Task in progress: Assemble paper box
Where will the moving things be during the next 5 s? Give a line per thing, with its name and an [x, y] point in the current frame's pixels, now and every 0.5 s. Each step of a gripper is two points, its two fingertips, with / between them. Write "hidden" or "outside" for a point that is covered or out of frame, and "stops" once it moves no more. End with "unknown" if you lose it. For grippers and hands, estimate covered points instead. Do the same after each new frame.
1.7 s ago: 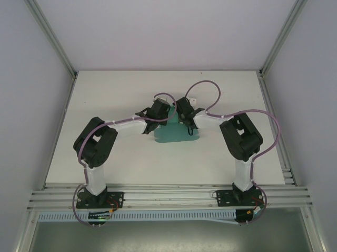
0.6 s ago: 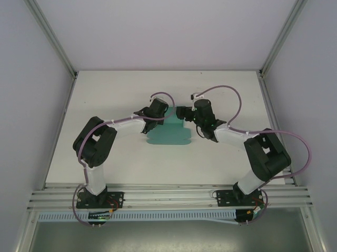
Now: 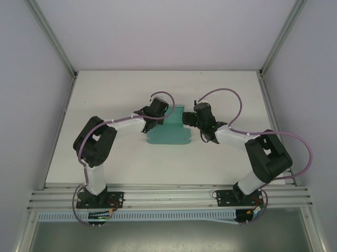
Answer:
teal paper box: [169, 127] [163, 130] [157, 134] [161, 134] [162, 134] [168, 108] [166, 117] stops
robot's left gripper: [155, 112]/[155, 112] [158, 111]/[159, 111] [158, 117]/[158, 117] [165, 120]/[165, 120] [167, 118]/[167, 119] [157, 83]/[157, 84] [149, 103]/[150, 103] [149, 105]/[150, 105] [149, 106]/[149, 106] [146, 106]/[147, 106] [146, 106]/[147, 106]
robot's right gripper: [187, 112]/[201, 111] [190, 111]/[205, 111] [209, 108]/[225, 110] [213, 115]/[229, 116] [213, 115]/[230, 117] [201, 118]/[217, 118] [189, 112]/[200, 113] [180, 113]/[189, 112] [173, 109]/[179, 108] [169, 107]/[176, 106] [167, 108]/[173, 107]

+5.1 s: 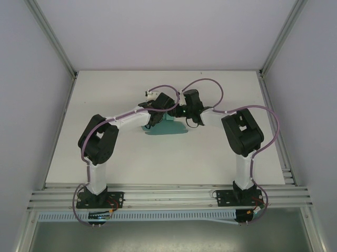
teal paper box: [165, 119] [168, 120] [172, 122] [174, 122] [174, 122] [174, 121] [174, 121] [174, 119] [174, 119] [175, 121] [177, 122]
robot's left gripper: [146, 106]/[147, 106] [148, 107]/[148, 107] [152, 107]/[153, 107] [154, 107]/[155, 107] [153, 108]/[154, 108] [153, 108]/[154, 108] [153, 107]/[154, 107] [154, 108]/[155, 108] [154, 106]/[155, 106] [155, 108]/[156, 108] [159, 108]/[159, 108]
robot's right gripper: [168, 107]/[173, 107] [175, 109]/[175, 109] [180, 110]/[181, 110] [182, 109]/[183, 109] [179, 109]/[184, 109] [178, 107]/[183, 108] [178, 106]/[183, 108] [178, 105]/[183, 106] [179, 104]/[179, 104] [182, 107]/[183, 107] [185, 110]/[186, 110]

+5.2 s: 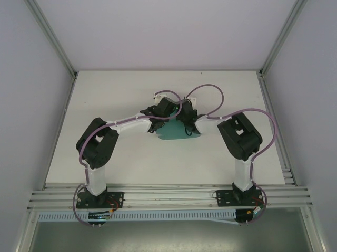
teal paper box: [177, 122] [177, 124] [176, 125] [176, 125] [177, 125] [177, 125] [179, 125] [181, 126] [176, 127] [161, 133] [159, 131]
robot's left gripper: [158, 108]/[159, 108] [158, 110]/[159, 110] [158, 110]/[159, 110] [158, 110]/[159, 110] [158, 111]/[159, 111] [159, 110]/[159, 110] [160, 110]/[160, 110] [164, 110]/[164, 110] [161, 109]/[162, 109] [166, 113]/[166, 113] [168, 117]/[168, 118]
robot's right gripper: [185, 109]/[186, 109] [183, 110]/[191, 111] [181, 109]/[190, 109] [186, 108]/[193, 108] [185, 108]/[189, 108] [185, 110]/[189, 110] [187, 109]/[188, 109] [192, 112]/[193, 112] [183, 108]/[199, 111] [206, 101]/[221, 107] [214, 110]/[230, 116]

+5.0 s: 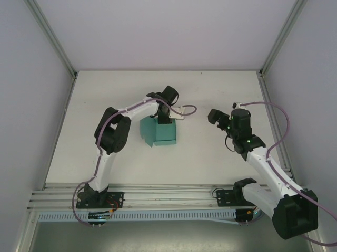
teal paper box: [159, 131] [162, 130] [163, 128] [163, 128] [166, 119] [170, 110] [173, 105] [176, 109] [177, 111] [175, 117] [171, 121]
robot's left gripper: [168, 117]/[168, 118] [170, 112]/[170, 121] [176, 102]/[176, 114] [172, 107]/[172, 114] [171, 111]/[171, 111] [167, 85]/[167, 85] [162, 87]/[162, 87] [160, 96]/[160, 96] [160, 99]/[160, 99] [161, 102]/[163, 103] [159, 103]/[163, 104]
robot's right gripper: [214, 110]/[230, 116] [212, 113]/[228, 119] [204, 113]/[220, 116] [203, 114]/[218, 117] [201, 119]/[217, 121] [190, 112]/[205, 116] [183, 100]/[193, 104] [184, 102]/[187, 103] [185, 107]/[186, 107] [189, 109]/[190, 109] [189, 109]/[189, 109]

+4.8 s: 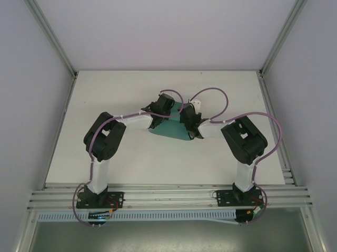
teal paper box: [172, 122] [170, 120] [167, 119] [170, 121] [171, 122] [179, 120] [180, 121] [177, 122] [177, 120] [177, 118] [176, 114]
robot's left gripper: [159, 104]/[163, 105] [160, 102]/[161, 102] [158, 101]/[159, 101] [149, 101]/[160, 104] [152, 100]/[168, 104] [137, 94]/[155, 94] [126, 105]/[142, 103] [127, 108]/[143, 106] [128, 109]/[144, 107] [133, 107]/[149, 106] [131, 104]/[147, 104]
robot's right gripper: [189, 110]/[190, 110] [188, 109]/[188, 109] [187, 109]/[188, 109] [188, 109]/[189, 110] [189, 111]/[190, 111] [192, 108]/[193, 108] [179, 107]/[179, 106] [169, 114]/[168, 107] [166, 100]/[171, 86] [185, 110]/[199, 105] [186, 103]/[186, 103]

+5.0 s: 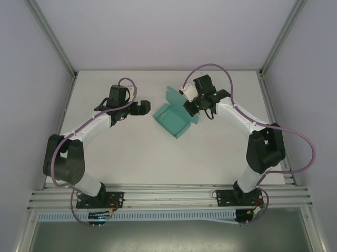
teal paper box: [176, 114] [172, 114] [172, 114] [172, 114] [173, 114] [173, 113] [171, 111] [170, 111] [168, 111] [166, 109] [165, 107]
robot's left gripper: [131, 104]/[147, 104] [126, 115]/[143, 114] [124, 114]/[141, 112] [124, 113]/[140, 110] [122, 114]/[139, 111] [122, 114]/[139, 111] [126, 115]/[143, 113] [142, 119]/[151, 117] [151, 119]/[156, 119] [155, 117]/[160, 117] [154, 117]/[154, 117]
robot's right gripper: [186, 103]/[186, 103] [180, 105]/[181, 98] [193, 86]/[213, 77] [186, 119]/[201, 123] [182, 123]/[188, 125] [186, 124]/[188, 125] [185, 121]/[185, 121] [183, 119]/[184, 119] [182, 118]/[183, 118] stops

